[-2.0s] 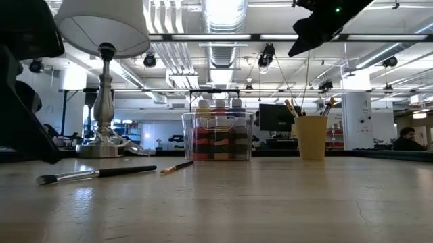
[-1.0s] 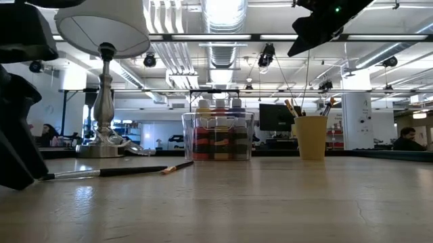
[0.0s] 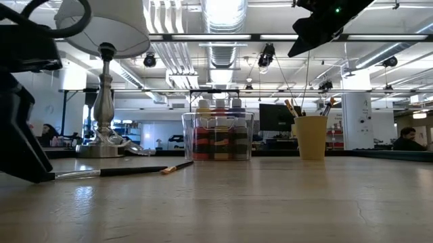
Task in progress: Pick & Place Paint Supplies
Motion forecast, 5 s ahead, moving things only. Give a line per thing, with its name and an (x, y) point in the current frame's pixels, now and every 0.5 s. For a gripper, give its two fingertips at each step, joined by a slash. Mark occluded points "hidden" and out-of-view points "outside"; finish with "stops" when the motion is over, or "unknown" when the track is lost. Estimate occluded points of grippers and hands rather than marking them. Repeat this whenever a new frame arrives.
large black brush with silver ferrule: (102, 173) (97, 170) (92, 167) (102, 148) (174, 66) (220, 28) (250, 18) (259, 17) (257, 25) (257, 37) (257, 34)
robot's left gripper: (49, 166)/(46, 172) (56, 172)/(54, 177) (45, 182)/(44, 183) (53, 134)/(53, 134) (142, 62)/(142, 62) (201, 42)/(201, 42) (248, 31)/(248, 31) (248, 24)/(248, 24) (242, 44)/(242, 44) stops
robot's right gripper: (289, 56)/(294, 53) (289, 56)/(294, 54) (290, 56)/(294, 54) (287, 57)/(290, 53) (284, 38)/(282, 30) (291, 48)/(287, 30) (272, 36)/(269, 20) (276, 38)/(273, 19) (285, 41)/(280, 20) (269, 32)/(264, 13) (255, 36)/(250, 22)

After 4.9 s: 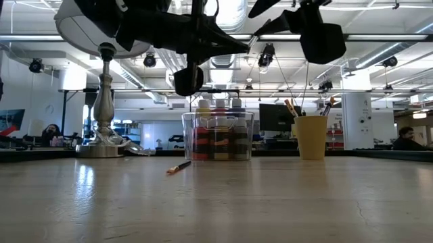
large black brush with silver ferrule: (258, 34) (254, 39) (254, 50) (257, 48) (257, 120) (232, 162) (226, 168) (226, 168) (226, 168) (231, 167) (242, 164)
robot's left gripper: (242, 48)/(242, 48) (242, 45)/(242, 45) (242, 40)/(242, 40) (241, 40)/(241, 40) (238, 43)/(238, 22) (207, 71)/(209, 57) (185, 102)/(189, 95) (173, 84)/(176, 78) (158, 85)/(161, 79) (155, 84)/(158, 77) (155, 83)/(158, 77)
robot's right gripper: (257, 34)/(253, 19) (250, 41)/(246, 30) (245, 46)/(243, 38) (247, 41)/(247, 41) (250, 43)/(250, 43) (289, 90)/(289, 90) (256, 103)/(253, 103) (231, 127)/(222, 126) (198, 164)/(191, 158) (189, 175)/(186, 172) (191, 175)/(190, 175)

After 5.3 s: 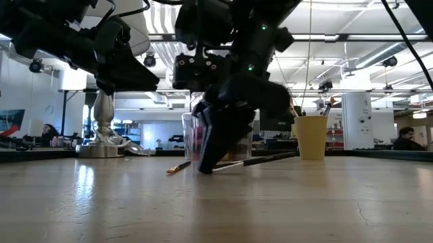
large black brush with silver ferrule: (249, 162) (271, 114) (296, 65) (298, 66) (299, 81) (300, 102) (303, 114) (306, 121) (303, 122) stops
robot's right gripper: (203, 170)/(203, 169) (235, 100)/(235, 100) (265, 45)/(265, 46) (283, 38)/(283, 38) (287, 59)/(287, 59) (285, 79)/(285, 79) (285, 93)/(285, 93) (290, 98)/(290, 98) (282, 101)/(286, 100) (279, 85)/(286, 84) (295, 40)/(299, 41)

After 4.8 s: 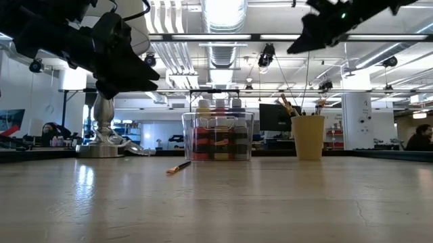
small black brush with copper ferrule: (179, 167) (179, 167) (179, 167) (179, 167) (179, 167) (179, 167) (186, 167) (193, 167) (198, 165) (200, 159) (208, 156)
robot's left gripper: (156, 83)/(158, 74) (160, 68)/(161, 60) (168, 119)/(180, 111) (164, 143)/(181, 136) (158, 166)/(175, 162) (161, 174)/(179, 174) (155, 174)/(172, 177) (156, 178)/(162, 179) (152, 181)/(152, 181) (154, 146)/(154, 146) (172, 144)/(172, 144)
robot's right gripper: (286, 54)/(291, 54) (300, 38)/(304, 38) (296, 44)/(300, 44) (299, 48)/(303, 48) (299, 49)/(303, 49) (299, 50)/(304, 50) (300, 50)/(304, 50) (301, 52)/(305, 52) (302, 53)/(305, 53) (312, 64)/(307, 65) (338, 59)/(324, 61)

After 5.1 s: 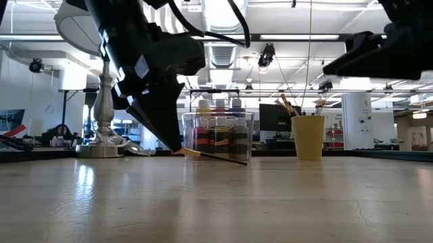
small black brush with copper ferrule: (210, 156) (223, 155) (251, 147) (255, 144) (258, 140) (239, 143) (234, 145) (246, 144) (248, 144) (282, 127) (303, 101)
robot's left gripper: (175, 144)/(175, 144) (189, 141)/(189, 141) (212, 129)/(212, 129) (220, 122)/(220, 122) (221, 121)/(221, 121) (221, 121)/(221, 121) (221, 121)/(221, 121) (220, 120)/(220, 120) (221, 119)/(221, 119) (179, 92)/(185, 92) (157, 58)/(164, 59)
robot's right gripper: (335, 73)/(323, 72) (286, 116)/(282, 100) (257, 138)/(253, 113) (243, 142)/(240, 122) (243, 142)/(241, 134) (241, 148)/(241, 148) (236, 149)/(235, 144) (236, 156)/(233, 139) (235, 148)/(235, 147) (265, 130)/(265, 130) (282, 41)/(282, 41)

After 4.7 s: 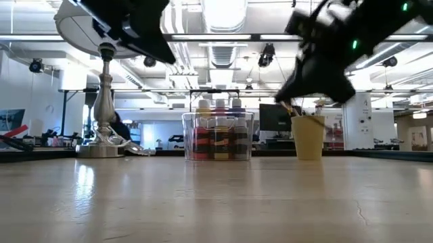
small black brush with copper ferrule: (303, 115) (303, 91) (302, 68) (301, 84) (299, 100) (298, 113) (300, 122) (301, 126) stops
robot's left gripper: (165, 58)/(172, 59) (173, 57)/(177, 57) (184, 33)/(181, 30) (186, 61)/(183, 58) (186, 61)/(183, 58) (185, 63)/(183, 60) (185, 64)/(183, 61) (185, 64)/(183, 61) (185, 64)/(183, 61) (185, 67)/(182, 64) (185, 69)/(182, 66)
robot's right gripper: (275, 102)/(275, 102) (290, 32)/(290, 32) (294, 52)/(294, 52) (289, 73)/(289, 73) (292, 89)/(292, 89) (289, 103)/(289, 103) (288, 105)/(291, 104) (292, 65)/(297, 66) (307, 58)/(307, 58) (318, 86)/(318, 86) (333, 79)/(333, 79)

